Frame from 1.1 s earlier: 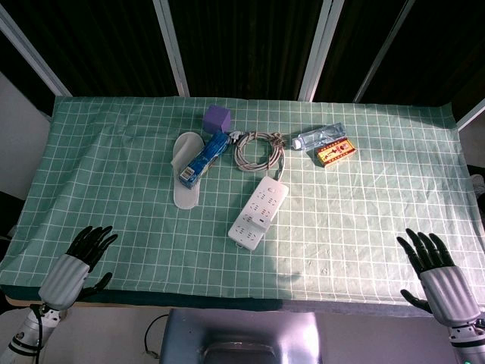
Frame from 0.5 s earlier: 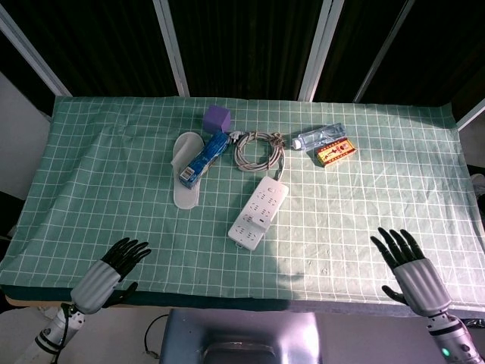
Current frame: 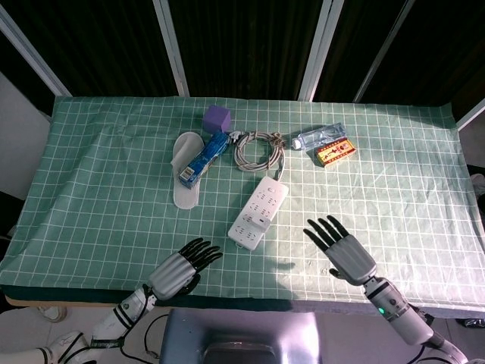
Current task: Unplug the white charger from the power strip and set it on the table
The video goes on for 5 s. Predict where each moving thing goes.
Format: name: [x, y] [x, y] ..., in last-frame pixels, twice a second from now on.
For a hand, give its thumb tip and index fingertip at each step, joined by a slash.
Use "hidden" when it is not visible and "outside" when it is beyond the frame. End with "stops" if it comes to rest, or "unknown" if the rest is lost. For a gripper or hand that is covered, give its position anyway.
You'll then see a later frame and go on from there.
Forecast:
left robot hand: [199, 275]/[223, 254] [225, 258]/[246, 238] [229, 256]/[251, 236] [231, 261]/[252, 242] [231, 263]/[252, 244] [231, 264]/[252, 245] [231, 265]/[252, 246] [232, 265]/[254, 247] [233, 266]/[255, 248] [232, 265]/[254, 246] [223, 260]/[245, 239]
right robot hand: [330, 270]/[304, 230] [307, 257]/[280, 218] [296, 251]/[269, 212] [283, 245]/[257, 210] [273, 240]/[251, 216] [268, 235]/[250, 219] [266, 235]/[248, 220] [266, 233]/[246, 217] [272, 229]/[251, 211] [305, 223]/[287, 206] [342, 234]/[330, 216]

